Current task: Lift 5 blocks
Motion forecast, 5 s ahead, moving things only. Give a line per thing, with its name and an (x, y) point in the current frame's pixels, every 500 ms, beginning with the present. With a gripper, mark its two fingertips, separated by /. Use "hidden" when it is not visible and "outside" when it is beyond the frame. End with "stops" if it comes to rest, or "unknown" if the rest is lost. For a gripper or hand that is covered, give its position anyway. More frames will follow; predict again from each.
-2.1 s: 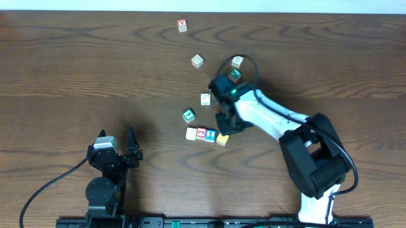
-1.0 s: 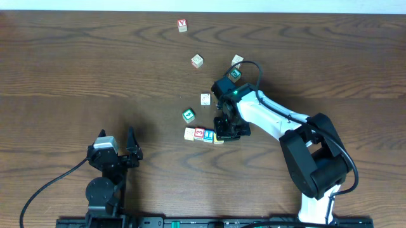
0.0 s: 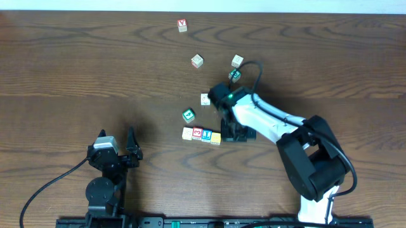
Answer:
robot's left gripper: (104, 132)/(130, 129) (104, 132)/(130, 129) (99, 132)/(126, 128) (112, 108)/(138, 108) (157, 97)/(178, 102) (181, 101)/(200, 112) (175, 107)/(192, 119) (178, 108)/(192, 117) (180, 107)/(194, 117) (181, 112)/(194, 121) (183, 110)/(194, 118)
robot's right gripper: (239, 138)/(240, 138) (219, 93)/(233, 91) (260, 73)/(276, 71) (306, 77)/(329, 79) (279, 104)/(297, 104) (274, 113)/(292, 113) (274, 116)/(291, 117) stops

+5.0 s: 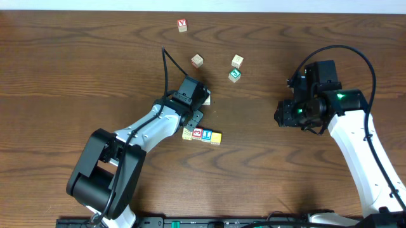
robot's left gripper: (183, 110)/(194, 118) (186, 111)/(192, 115) (177, 106)/(185, 110) (138, 89)/(147, 89) (146, 133)/(153, 134) (157, 131)/(165, 131) (165, 130)/(173, 130) (173, 129)/(181, 130) stops
robot's right gripper: (276, 116)/(290, 117) (275, 116)/(291, 117) (276, 116)/(292, 117) (278, 118)/(291, 119) (279, 118)/(290, 119) (267, 120)/(278, 120) (261, 136)/(272, 136) stops

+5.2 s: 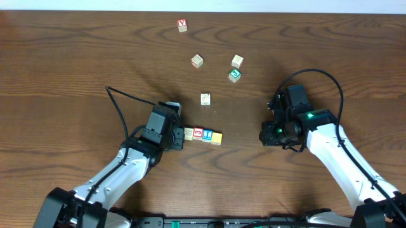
robot's left gripper: (172, 129)/(183, 131) (172, 128)/(183, 130) (173, 133)/(174, 133) (172, 145)/(173, 145) (176, 141)/(177, 141) (177, 139)/(178, 139) (178, 139)/(179, 139) (177, 139)/(178, 139) (161, 128)/(162, 128) (166, 131)/(167, 131) (171, 133)/(172, 133)

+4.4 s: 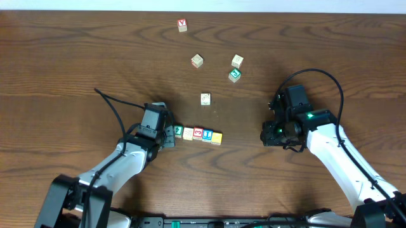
green 7 block: (178, 132) (180, 133) (182, 133) (185, 135) (188, 136) stops
cream picture block: (188, 134) (190, 134) (192, 135) (195, 137) (198, 138) stops
red 3 block: (198, 134) (200, 134) (201, 135) (204, 135) (207, 136) (209, 136) stops
blue letter block: (207, 136) (209, 136) (211, 136) (214, 136) (217, 137) stops
yellow block: (217, 139) (219, 138) (221, 138) (223, 138) (227, 138) stops
robot's left gripper: (164, 131)/(165, 131) (170, 132)/(171, 132) (176, 135)/(177, 135) (179, 137)/(180, 137) (182, 139)/(182, 139) (183, 140)/(184, 141) (171, 139)/(172, 139) (166, 139)/(167, 139) stops
robot's right gripper: (261, 137)/(274, 137) (261, 137)/(274, 137) (261, 137)/(274, 137) (261, 137)/(274, 137) (261, 136)/(274, 136) (261, 135)/(273, 136) (259, 121)/(259, 121) (220, 107)/(220, 107) (204, 122)/(204, 122) (205, 128)/(205, 128) (206, 126)/(206, 126)

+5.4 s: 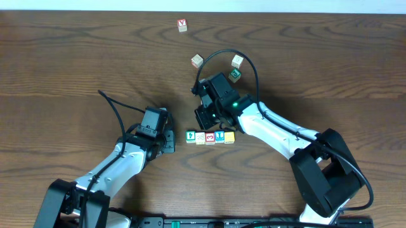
robot's left gripper: (165, 140)/(166, 140) (156, 138)/(157, 138) (156, 138)/(157, 138) (155, 138)/(156, 138) (155, 138)/(157, 138) (155, 138)/(156, 138) (156, 138)/(157, 137) (173, 128)/(174, 128) (180, 131)/(181, 131) (180, 135)/(181, 135) (184, 136)/(185, 136)
robot's right gripper: (199, 115)/(199, 115) (190, 121)/(190, 121) (190, 123)/(190, 123) (191, 124)/(191, 124) (192, 128)/(192, 128) (192, 129)/(192, 129) (192, 126)/(192, 126) (237, 116)/(237, 116) (250, 131)/(250, 131) (249, 134)/(249, 134) (247, 134)/(247, 134)

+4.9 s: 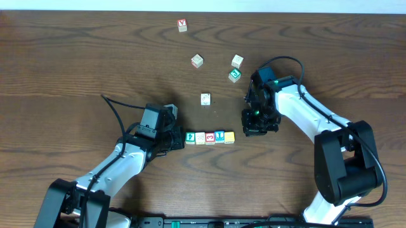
robot's right gripper: (247, 134)/(247, 134) (247, 135)/(247, 135) (231, 117)/(231, 117) (219, 120)/(219, 120) (223, 127)/(223, 127) (232, 125)/(232, 125) (252, 143)/(252, 143) (238, 148)/(238, 148) (235, 145)/(235, 145) (246, 147)/(246, 147) (241, 135)/(241, 135)

